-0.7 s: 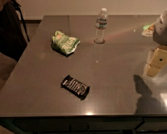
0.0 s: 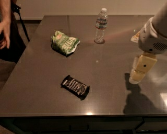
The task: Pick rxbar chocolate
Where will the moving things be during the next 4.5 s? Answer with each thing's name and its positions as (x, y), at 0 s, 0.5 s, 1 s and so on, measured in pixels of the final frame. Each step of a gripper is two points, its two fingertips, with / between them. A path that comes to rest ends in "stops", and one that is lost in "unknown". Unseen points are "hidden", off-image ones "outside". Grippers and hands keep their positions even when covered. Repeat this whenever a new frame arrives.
black chocolate RXBAR: (75, 87) (75, 87) (75, 87) (75, 87) (75, 87) (75, 86) (75, 85) (77, 82) (85, 71) (90, 63)
robot gripper: (133, 82)/(134, 68) (117, 90)/(117, 76) (100, 98)/(100, 83) (88, 103)/(88, 87) (76, 108)/(77, 91) (76, 102)/(77, 87) (76, 95)/(77, 84) (79, 89)/(79, 80) (86, 78)/(86, 69) (92, 69)/(91, 61)

